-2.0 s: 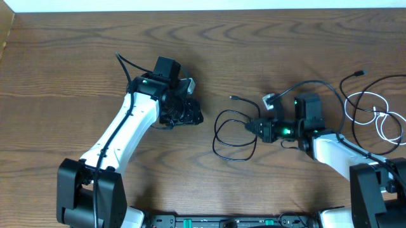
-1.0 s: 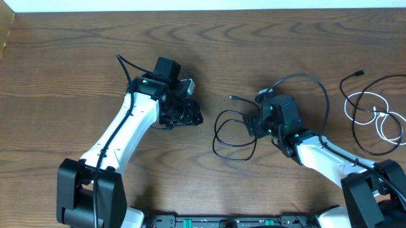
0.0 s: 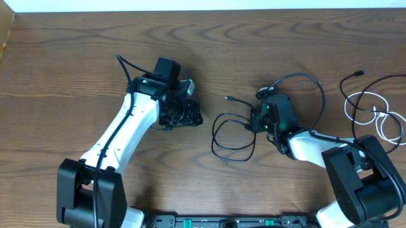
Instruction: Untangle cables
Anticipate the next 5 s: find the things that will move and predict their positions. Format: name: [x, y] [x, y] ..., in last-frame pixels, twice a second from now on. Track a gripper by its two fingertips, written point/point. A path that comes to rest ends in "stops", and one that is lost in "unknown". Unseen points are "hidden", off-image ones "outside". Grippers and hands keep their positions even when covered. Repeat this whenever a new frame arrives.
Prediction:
short black cable: [234, 132] [233, 133] [247, 100] [255, 87] [261, 81] [263, 78] [266, 75] [268, 78] [271, 80] [275, 82] [282, 84]
robot's left gripper: [187, 122]/[201, 122] [187, 122]/[202, 121] [187, 121]/[202, 121] [214, 112]/[230, 113] [229, 119]/[244, 124] [242, 111]/[260, 124] [232, 102]/[253, 114] [223, 94]/[245, 105] [230, 99]/[251, 110] [239, 106]/[260, 118] [248, 116]/[269, 128]
robot's right gripper: [252, 111]/[252, 111] [252, 120]/[252, 120] [267, 67]/[267, 67] [277, 56]/[277, 56] [284, 48]/[284, 48] [286, 46]/[286, 46] [286, 46]/[286, 46] [286, 46]/[286, 46] [288, 45]/[288, 45] [292, 43]/[292, 43] [297, 43]/[297, 43]

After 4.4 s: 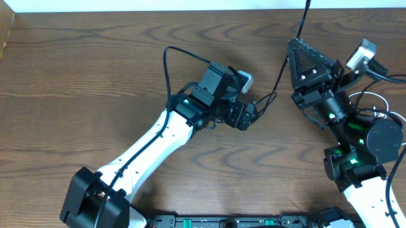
short black cable: [273, 82] [280, 84] [287, 85] [294, 88] [302, 94] [301, 96] [288, 97] [263, 107] [261, 130] [255, 137] [256, 136]
robot's left gripper: [237, 104]/[258, 116] [248, 115]/[269, 128] [249, 116]/[270, 127] [253, 117]/[275, 127] [263, 130]/[282, 140] [267, 142]/[280, 149] [272, 143]/[273, 144] [236, 115]/[237, 115] [243, 120]/[244, 121] [250, 130]/[251, 130] [255, 136]/[256, 137]
robot's right gripper: [292, 44]/[292, 44] [295, 43]/[295, 43] [302, 44]/[302, 44] [319, 50]/[319, 50] [327, 52]/[327, 52] [318, 44]/[318, 44] [300, 40]/[300, 40] [272, 72]/[272, 72] [272, 91]/[272, 91] [257, 100]/[257, 100] [252, 98]/[254, 99]

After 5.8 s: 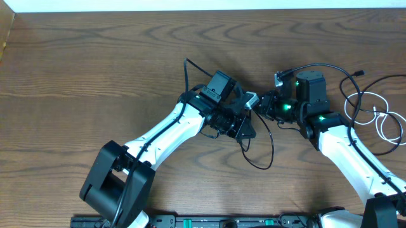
short black cable: [257, 136] [257, 136] [256, 137] [259, 128] [269, 96] [302, 91] [333, 95] [335, 99] [338, 102] [341, 105] [342, 104]
robot's left gripper: [254, 135]/[255, 136] [251, 132]/[252, 132] [251, 132]/[252, 132] [228, 125]/[246, 129] [199, 115]/[217, 114] [187, 122]/[208, 122] [186, 123]/[207, 123] [186, 124]/[207, 123] [185, 113]/[209, 113] [149, 121]/[178, 119] [131, 134]/[162, 128]
robot's right gripper: [247, 101]/[248, 102] [246, 104]/[247, 105] [246, 106]/[246, 106] [253, 103]/[253, 103] [265, 83]/[265, 83] [333, 42]/[333, 42] outside outside [357, 68]/[373, 83] [289, 85]/[315, 91] [280, 115]/[308, 118]

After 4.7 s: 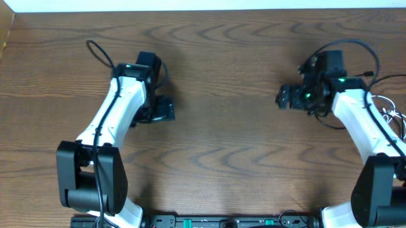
robot's left gripper: [135, 126]/[166, 121] [133, 138]/[164, 132] [131, 133]/[164, 129] [114, 138]/[150, 134] stops
robot's right gripper: [277, 102]/[305, 106] [282, 114]/[311, 118] [296, 121]/[330, 122] [299, 139]/[333, 140] [298, 147]/[332, 148] [298, 149]/[332, 150] [293, 130]/[326, 125] [295, 125]/[330, 118] [288, 132]/[323, 125] stops

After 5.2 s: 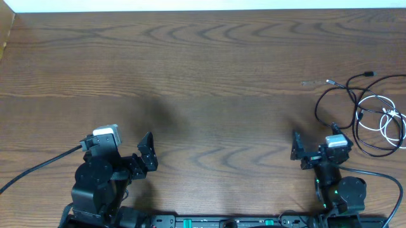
robot's left gripper: [114, 138]/[150, 134] [114, 138]/[150, 134] [114, 138]/[150, 134] [112, 149]/[148, 143] [105, 154]/[137, 144] [105, 132]/[136, 124] [108, 126]/[141, 122] [115, 130]/[148, 129] stops

